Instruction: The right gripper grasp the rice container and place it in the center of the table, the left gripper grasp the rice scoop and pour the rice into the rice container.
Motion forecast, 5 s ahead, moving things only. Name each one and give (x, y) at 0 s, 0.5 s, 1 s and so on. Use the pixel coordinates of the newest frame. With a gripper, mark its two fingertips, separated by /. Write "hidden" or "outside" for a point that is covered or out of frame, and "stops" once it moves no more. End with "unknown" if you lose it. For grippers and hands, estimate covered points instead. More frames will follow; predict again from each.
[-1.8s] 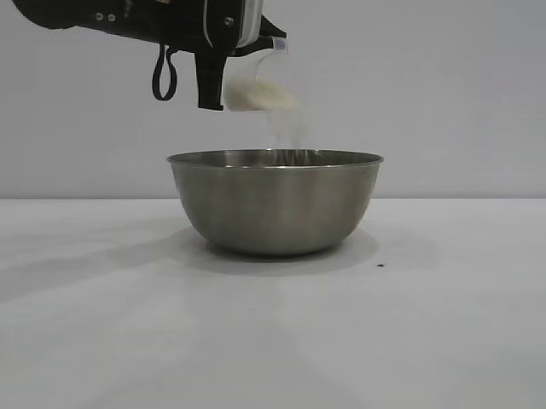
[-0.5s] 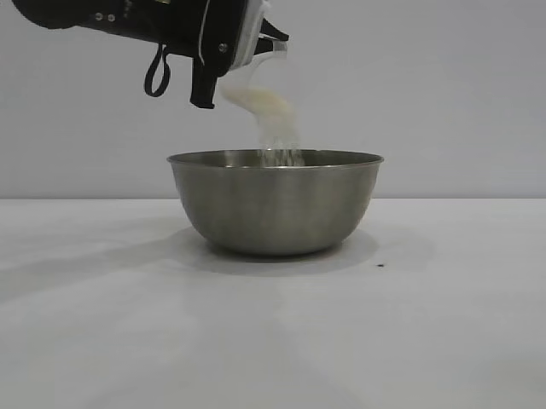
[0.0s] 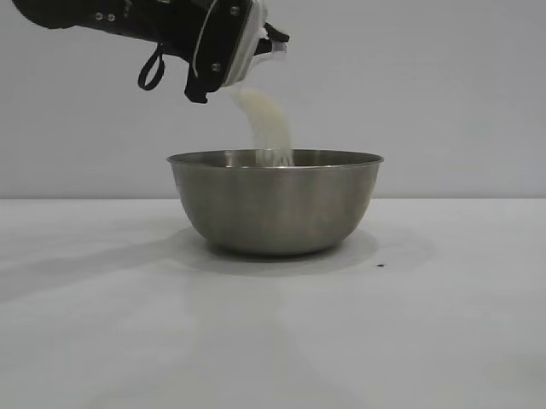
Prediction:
clear plastic measuring cup: (258, 80) (252, 82) (252, 84) (253, 85) (268, 79) (270, 61) (218, 80) (153, 108) (103, 143) (102, 195) (104, 207)
robot's left gripper: (290, 43)/(290, 43) (295, 44)/(295, 44) (305, 43)/(305, 43) (302, 47)/(302, 47) (301, 50)/(301, 50) (270, 25)/(270, 25) (192, 67)/(192, 67) (91, 97)/(91, 97) (80, 127)/(80, 127) (78, 174)/(78, 174) (77, 192)/(77, 192)

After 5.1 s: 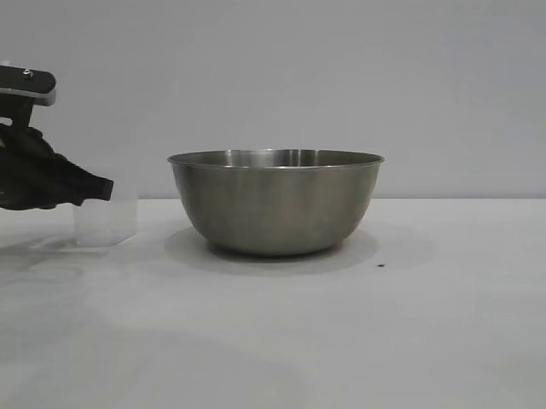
clear plastic measuring cup: (104, 207) (115, 205) stops
robot's left gripper: (76, 192)/(78, 192) (57, 191)/(84, 195) (31, 231)/(60, 235) (12, 235)/(43, 239) outside/(10, 220) outside outside outside outside outside outside

